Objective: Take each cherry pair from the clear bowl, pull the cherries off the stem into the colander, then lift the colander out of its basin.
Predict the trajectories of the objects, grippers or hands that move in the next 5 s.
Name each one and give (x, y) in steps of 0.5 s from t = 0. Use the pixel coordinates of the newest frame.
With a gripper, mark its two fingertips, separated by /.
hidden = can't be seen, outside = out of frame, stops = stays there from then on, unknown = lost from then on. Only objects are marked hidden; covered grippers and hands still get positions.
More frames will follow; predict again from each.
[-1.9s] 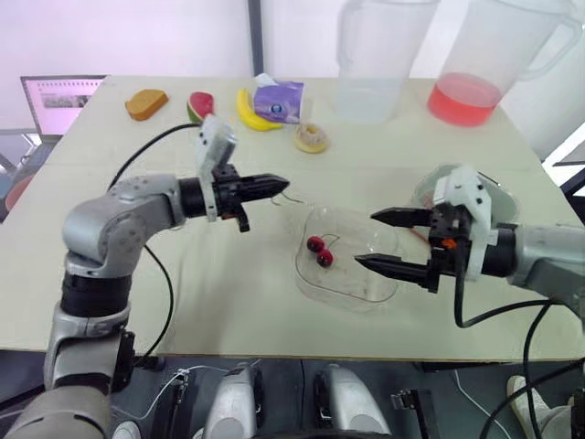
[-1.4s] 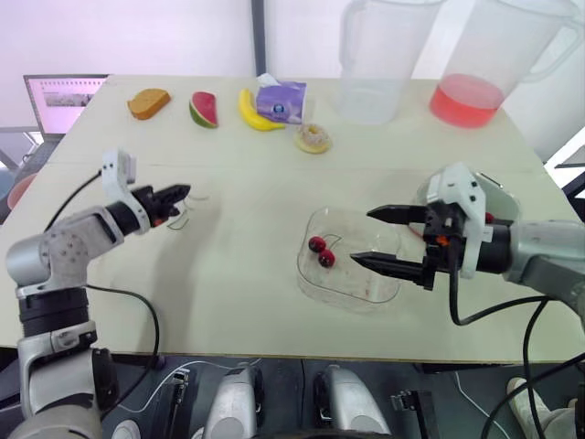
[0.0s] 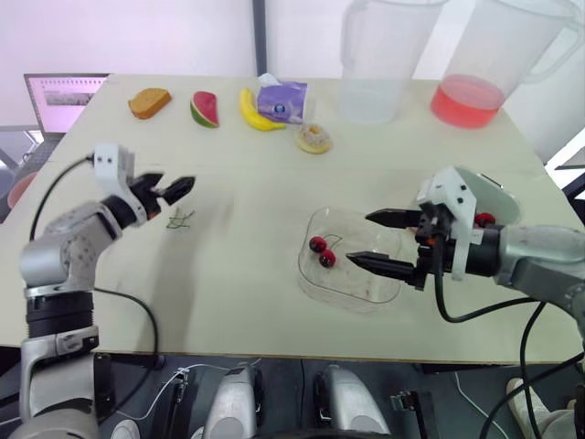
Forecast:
red cherry: (326, 259) (326, 259) (326, 259) (326, 259) (326, 257) (337, 249) (346, 237) (337, 227) (332, 231) stops
red cherry: (316, 244) (316, 244) (316, 244) (315, 245) (316, 244) (326, 237) (332, 225) (317, 222) (310, 228) stops
green cherry stem: (332, 241) (332, 241) (332, 241) hidden hidden hidden (342, 213) (325, 206) (319, 212) stops
left gripper: (164, 174)/(195, 177) (218, 195)/(233, 227) (255, 209)/(258, 259) (262, 212)/(262, 263) (265, 213)/(265, 264) (269, 209)/(269, 260) (277, 196)/(281, 241) (293, 178)/(302, 214) (315, 189)/(325, 221) (327, 205)/(331, 213) (329, 207)/(330, 209)
right gripper: (365, 217)/(346, 254) (353, 225)/(335, 261) (338, 236)/(324, 270) (326, 248)/(318, 272) (326, 250)/(322, 261) (337, 243)/(333, 253) (347, 234)/(344, 239) (340, 231)/(337, 228) (334, 237)/(332, 232) (334, 236)/(332, 232) (341, 226)/(338, 239)

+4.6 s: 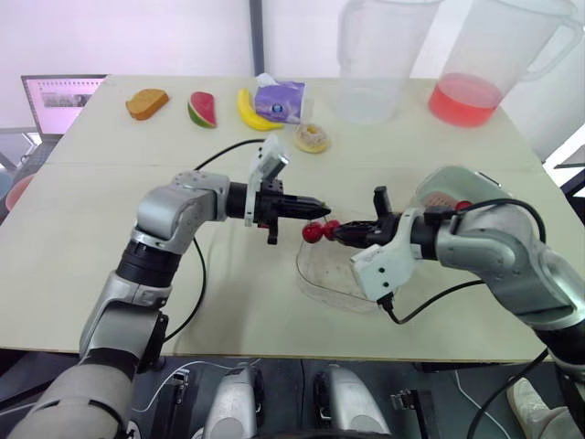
red cherry: (332, 230) (332, 229) (332, 228) (334, 226) (336, 224) (341, 231) (367, 227) (440, 195) (463, 207) (459, 216) hidden
red cherry: (312, 232) (311, 229) (311, 225) (312, 223) (312, 222) stops
left gripper: (329, 209)/(331, 211) (329, 206)/(330, 209) (328, 204)/(329, 207) (330, 201)/(331, 204) (331, 200)/(332, 203) (328, 201)/(329, 203) (324, 199)/(325, 202) (324, 201)/(325, 203) (326, 202)/(326, 204) (326, 201)/(326, 203) (326, 197)/(326, 199)
right gripper: (335, 236)/(332, 231) (343, 223)/(340, 241) (351, 210)/(348, 250) (343, 212)/(335, 246) (337, 216)/(325, 241) (341, 226)/(332, 241) (368, 223)/(358, 236) (440, 191)/(429, 202) (476, 190)/(450, 196) (489, 168)/(446, 170) (397, 203)/(371, 229)

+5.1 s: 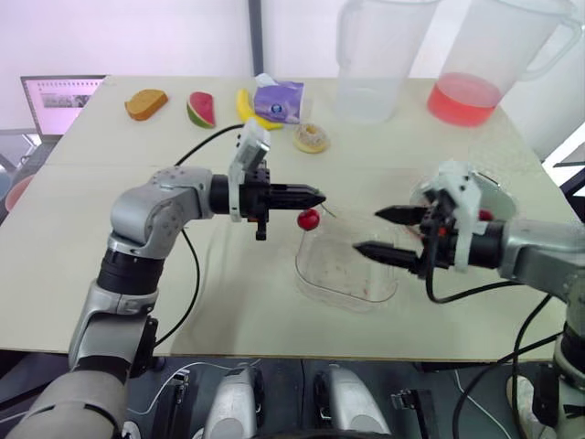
red cherry: (308, 219) (312, 222) (316, 225) (339, 221) (419, 184) (460, 212) hidden hidden hidden hidden (461, 225)
green cherry stem: (324, 206) (325, 205) (326, 204) (316, 193) (290, 180) (248, 172) (193, 185) (170, 207) (176, 230) stops
left gripper: (325, 196)/(325, 198) (326, 195)/(327, 198) (328, 194)/(328, 197) (318, 183)/(319, 185) (292, 170)/(293, 172) (246, 160)/(248, 163) (187, 176)/(189, 178) (164, 190)/(166, 192) (131, 197)/(163, 182) (147, 169)/(182, 171) (201, 190)/(219, 229)
right gripper: (374, 214)/(353, 246) (353, 217)/(336, 241) (332, 220)/(320, 236) (340, 215)/(330, 227) (420, 180)/(409, 188) (468, 163)/(430, 166) (382, 172)/(355, 203) (355, 181)/(333, 220) (356, 184)/(333, 221) (397, 189)/(369, 218) (465, 230)/(430, 251)

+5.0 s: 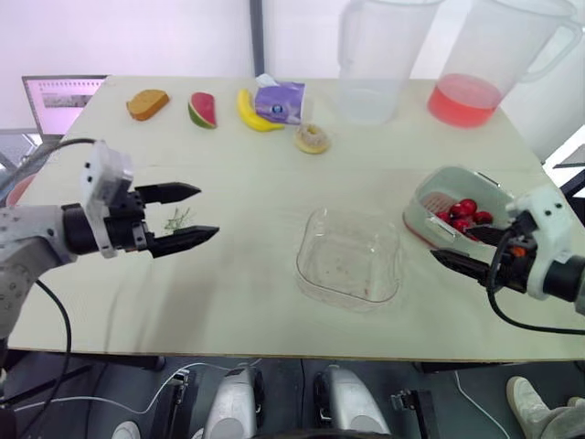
pale green colander: (463, 209) (463, 209) (463, 209) (463, 209) (465, 208) (468, 208) (473, 205) (477, 201) (482, 197) (486, 197) (490, 198)
clear basin with pink liquid: (460, 218) (460, 218) (460, 218) (460, 218) (462, 219) (465, 221) (467, 221) (468, 221) (469, 221) (472, 220) (476, 219)
left gripper: (201, 190)/(219, 229) (206, 185)/(226, 218) (217, 187)/(237, 221) (238, 202)/(254, 242) (252, 212)/(264, 255) (263, 220)/(273, 266) (269, 224)/(278, 271) (272, 225)/(281, 272) (274, 226)/(283, 273) stops
right gripper: (465, 230)/(430, 251) (474, 222)/(436, 241) (472, 218)/(434, 236) (452, 218)/(418, 236) (446, 219)/(423, 233) (444, 221)/(432, 229) (446, 220)/(438, 225) (449, 216)/(442, 221) (453, 212)/(446, 217) (456, 212)/(449, 216) (458, 214)/(451, 218)

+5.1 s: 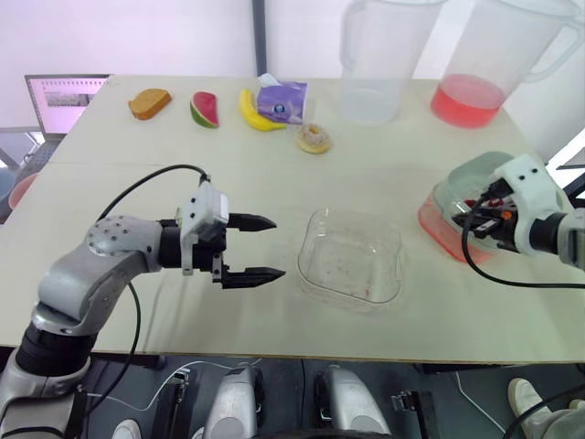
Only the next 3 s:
pale green colander: (491, 198) (491, 164) (468, 152) (410, 175) (387, 184) stops
left gripper: (277, 225)/(286, 273) (277, 224)/(286, 272) (269, 221)/(282, 265) (251, 212)/(273, 250) (241, 210)/(265, 246) (236, 213)/(258, 250) (233, 216)/(252, 253)
right gripper: (459, 214)/(452, 219) (461, 185)/(453, 190) (440, 174)/(433, 180) (386, 191)/(379, 196) (385, 194)/(371, 206) (419, 189)/(394, 211) (447, 185)/(412, 215)

